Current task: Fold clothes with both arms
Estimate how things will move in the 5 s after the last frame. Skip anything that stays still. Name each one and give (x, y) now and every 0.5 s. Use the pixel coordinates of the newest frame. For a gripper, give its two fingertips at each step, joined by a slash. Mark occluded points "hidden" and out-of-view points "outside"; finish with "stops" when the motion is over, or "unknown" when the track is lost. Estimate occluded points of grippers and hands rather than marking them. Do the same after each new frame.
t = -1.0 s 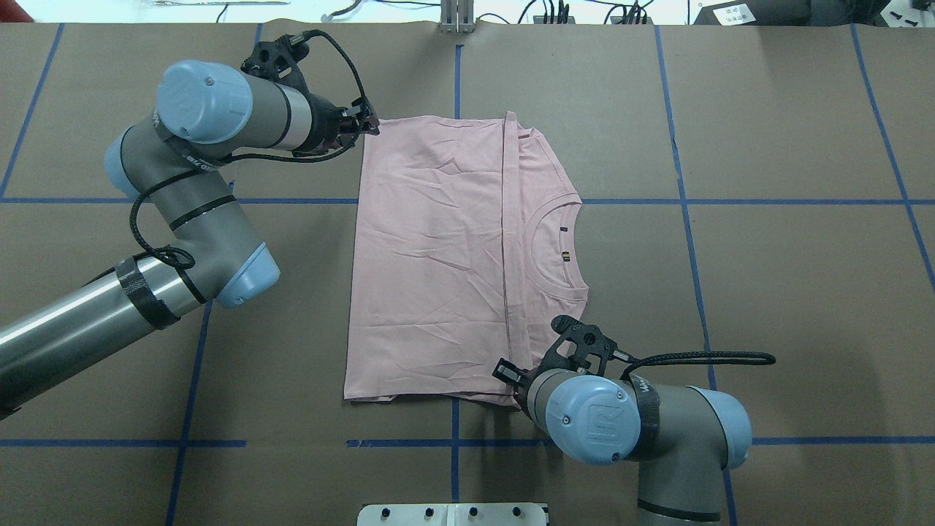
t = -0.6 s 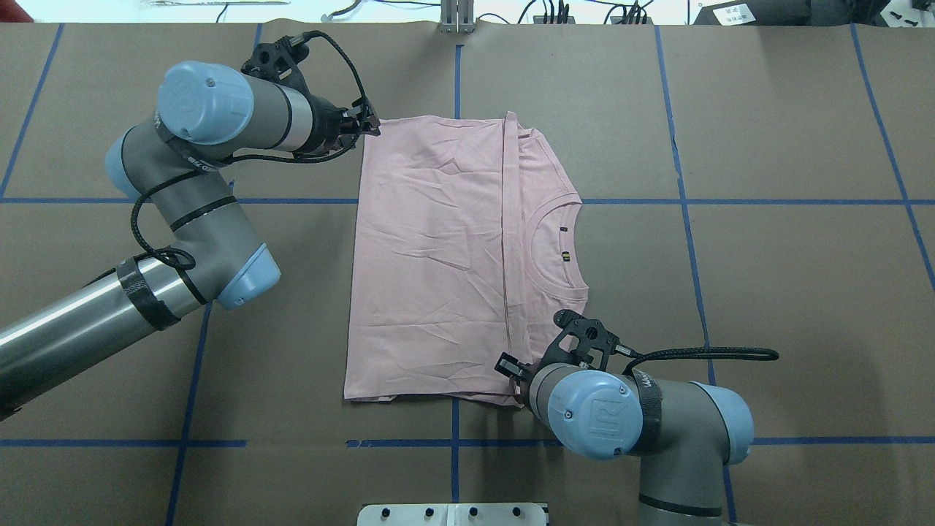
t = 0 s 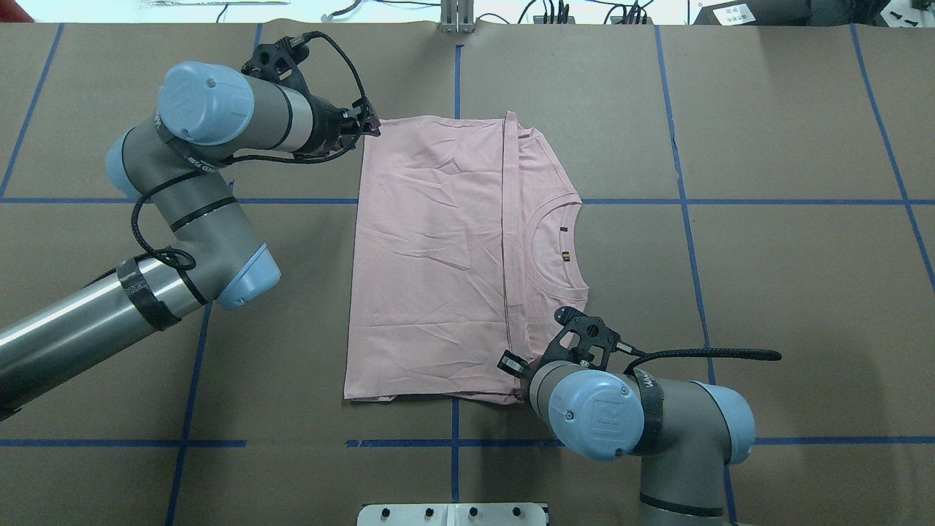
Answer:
pink T-shirt: (460, 259) (460, 259) (460, 259) (460, 259) (460, 259) (461, 260) (461, 266) (461, 254) (463, 233) (456, 223) (462, 211)
robot's left gripper: (355, 143)/(378, 130) (343, 209)/(367, 194) (349, 349)/(378, 330) (342, 395)/(371, 376) (342, 400)/(369, 382) (356, 392)/(357, 391) (360, 392)/(361, 392) (362, 311)/(362, 311) (358, 222)/(359, 222) (357, 162)/(358, 161) (298, 108)/(330, 96)
robot's right gripper: (527, 372)/(528, 373) (525, 367)/(526, 368) (525, 365)/(527, 366) (524, 365)/(526, 365) (524, 365)/(525, 366) (524, 364)/(525, 364) (540, 366)/(541, 366) (533, 283)/(534, 283) (513, 199)/(514, 200) (500, 164)/(501, 165) (538, 97)/(557, 107)

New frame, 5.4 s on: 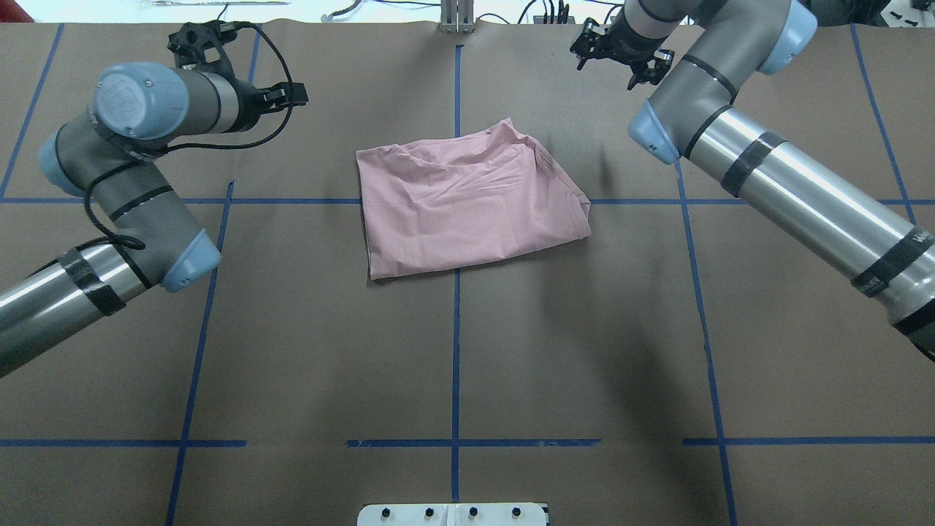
robot's left gripper: (251, 113)/(298, 100) (95, 97)/(145, 103) outside outside outside outside outside outside outside outside outside
robot's right gripper: (587, 69)/(629, 85) (748, 61)/(798, 65) (911, 84)/outside outside outside outside outside outside outside stops

